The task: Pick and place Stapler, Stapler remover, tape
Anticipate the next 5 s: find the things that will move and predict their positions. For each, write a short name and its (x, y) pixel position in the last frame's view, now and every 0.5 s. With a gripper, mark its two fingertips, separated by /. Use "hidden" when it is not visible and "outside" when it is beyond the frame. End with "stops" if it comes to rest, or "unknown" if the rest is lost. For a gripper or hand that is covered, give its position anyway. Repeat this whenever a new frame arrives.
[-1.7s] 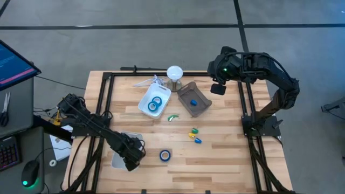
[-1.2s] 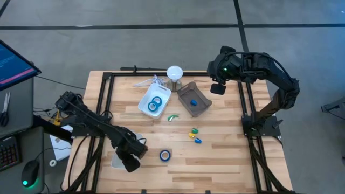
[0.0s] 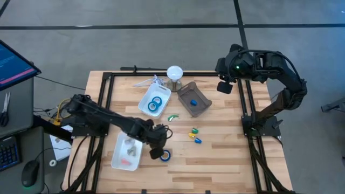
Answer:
robot's left gripper: (159, 141)/(159, 142) (168, 134)/(169, 135) (171, 119)/(171, 119) (172, 110)/(172, 113) (175, 113)/(175, 117) (176, 113)/(176, 116) (175, 114)/(175, 118) (174, 116)/(174, 118) (177, 115)/(177, 115) (187, 92)/(187, 92) (194, 86)/(194, 87)

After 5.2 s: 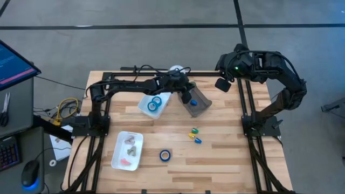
robot's left gripper: (193, 86)/(193, 87) (193, 94)/(193, 95) (195, 88)/(195, 88) (200, 93)/(201, 93) (200, 99)/(200, 100) (196, 98)/(197, 100) (198, 97)/(199, 100) (191, 102)/(191, 102) (159, 105)/(159, 105) (148, 112)/(148, 112) (147, 115)/(147, 115)
robot's right gripper: (218, 68)/(221, 63) (218, 68)/(221, 63) (219, 68)/(221, 63) (219, 68)/(221, 63) (219, 68)/(221, 64) (219, 68)/(221, 64) (219, 68)/(221, 63) (217, 74)/(219, 69) (205, 99)/(205, 94) (191, 116)/(192, 113) (204, 112)/(204, 112)

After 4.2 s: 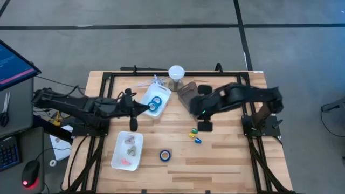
blue mini stapler: (198, 141) (198, 141) (198, 141) (198, 141) hidden (198, 141) (198, 141) (198, 141) (197, 142) (196, 139) (195, 128)
robot's left gripper: (151, 107)/(151, 107) (147, 114)/(147, 114) stops
robot's right gripper: (195, 112)/(195, 108) (193, 114)/(193, 112) (204, 115)/(204, 115) (198, 127)/(198, 127) (196, 131)/(196, 130) (196, 136)/(197, 133) (200, 144)/(201, 139) (198, 138)/(199, 135) (198, 140)/(199, 137) (197, 141)/(198, 140) (194, 126)/(194, 126)

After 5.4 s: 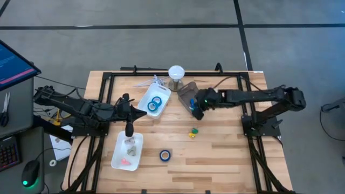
robot's right gripper: (195, 105)/(195, 105) (197, 104)/(198, 104) (195, 101)/(197, 99) (197, 121)/(197, 119) (195, 130)/(195, 128) (194, 129)/(195, 127) (195, 129)/(196, 127) (198, 131)/(199, 130) (200, 133)/(201, 131) (198, 134)/(201, 131) (197, 135)/(199, 132)

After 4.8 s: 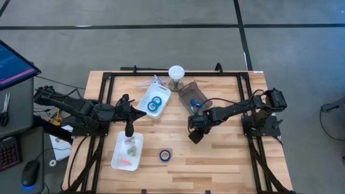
green mini stapler: hidden hidden hidden (192, 137) (192, 137) (192, 137) (191, 137) (191, 137) (191, 135) (190, 121) (192, 105)
robot's right gripper: (197, 136)/(200, 133) (197, 135)/(200, 133) (194, 137)/(195, 136) (195, 126)/(195, 126) (195, 137)/(196, 133) (195, 143)/(196, 136) (193, 141)/(194, 136) (193, 140)/(194, 138) (193, 138)/(194, 136) (191, 124)/(191, 122) (191, 108)/(192, 106)

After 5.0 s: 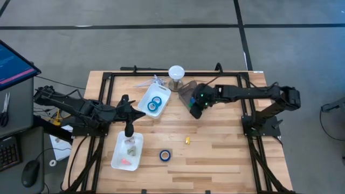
robot's right gripper: (191, 108)/(192, 106) (194, 99)/(195, 97) (194, 101)/(196, 100) (193, 102)/(196, 99) (191, 110)/(193, 107) (189, 121)/(188, 117) (187, 122)/(189, 120) (184, 127)/(187, 125) (184, 126)/(187, 126) (183, 144)/(190, 144) (180, 142)/(188, 141)

